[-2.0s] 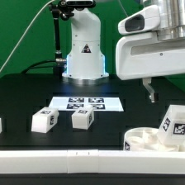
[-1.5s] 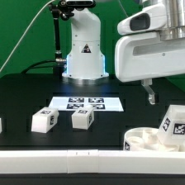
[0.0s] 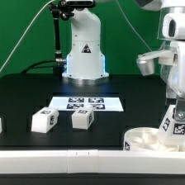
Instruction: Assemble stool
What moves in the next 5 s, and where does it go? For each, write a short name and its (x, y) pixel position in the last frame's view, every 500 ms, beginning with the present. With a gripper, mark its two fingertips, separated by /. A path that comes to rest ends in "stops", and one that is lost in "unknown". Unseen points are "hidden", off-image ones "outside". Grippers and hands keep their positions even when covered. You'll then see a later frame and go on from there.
white stool leg with tags: (174, 126) (174, 126) (174, 126) (172, 128) (170, 129) (168, 129) (163, 128) (161, 127) (158, 127) (155, 127) (155, 126)
gripper: (179, 118)/(172, 108) (174, 119)/(165, 110) (169, 117)/(166, 112) (160, 118)/(167, 114) (157, 118)/(171, 115) (156, 117)/(176, 116) (155, 117)/(175, 116) (164, 115)/(178, 116) (168, 114)/(174, 117) (168, 112)/(176, 116) (167, 101)/(183, 104)

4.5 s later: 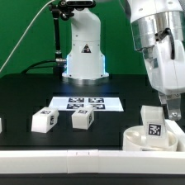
white stool leg with tags: (155, 127) (155, 126) (155, 126) (155, 126) (155, 126) (155, 126) (155, 126) (155, 127) (155, 128) (157, 129) (159, 129)
gripper: (168, 112)/(176, 116) (167, 101)/(183, 104) (155, 99)/outside (150, 101)/outside (149, 100)/(183, 94) (152, 111)/(171, 103) (152, 121)/(160, 110) (152, 118)/(158, 113) (148, 118)/(162, 114) (148, 117)/(166, 115) (151, 116)/(172, 117)

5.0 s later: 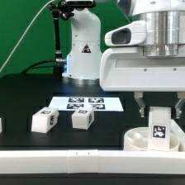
white stool leg with tags: (159, 129) (160, 129) (164, 129) (165, 130) (166, 130) stops
gripper: (151, 116)/(172, 117) (154, 116)/(171, 118) (160, 115)/(171, 118) (169, 115)/(169, 119) (167, 101)/(179, 106) (157, 104)/outside (147, 106)/outside (158, 112)/outside (158, 113)/outside (162, 120)/(172, 111) (161, 121)/(166, 113)

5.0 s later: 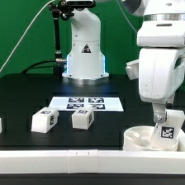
white stool leg with tags: (167, 130) (166, 129) (165, 132) (164, 132) (160, 132) (154, 132) (149, 131) (146, 131) stops
gripper: (161, 121)/(166, 113) (158, 120)/(164, 115) (154, 120)/(169, 118) (152, 120)/(171, 119) (146, 119)/(167, 119) (142, 118)/(162, 119) (95, 98)/(129, 99) (95, 100)/(129, 100) (57, 100)/(87, 102) (57, 102)/(86, 104) (61, 109)/(88, 112)

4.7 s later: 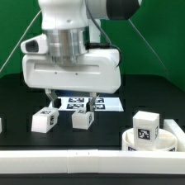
white stool leg with tags: (83, 117) (83, 117) (83, 117) (83, 117) (83, 117) (83, 117) (84, 117) (89, 111) (96, 101) (108, 93) (127, 90)
gripper: (59, 108)/(88, 111) (61, 108)/(89, 111) (63, 107)/(90, 110) (67, 109)/(94, 112) (69, 116)/(96, 119) (71, 117)/(97, 120) (77, 118)/(91, 119) (82, 102)/(97, 104) (88, 95)/(104, 97) (107, 79)/(124, 80) (118, 82)/(137, 82)

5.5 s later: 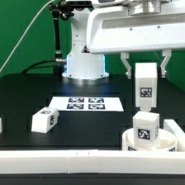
white stool leg with tags: (146, 86) (162, 94) (172, 101) (173, 107) (170, 109) (170, 111) (169, 116) (169, 117) (169, 119) stops
gripper: (138, 78)/(157, 77) (154, 80)/(174, 78) (161, 89)/(181, 88) (164, 97)/(183, 96) (161, 99)/(180, 98) (161, 101)/(180, 100) (160, 106)/(179, 106) (160, 106)/(178, 105) (150, 103)/(183, 102) (142, 92)/(178, 90) (140, 95)/(176, 93)

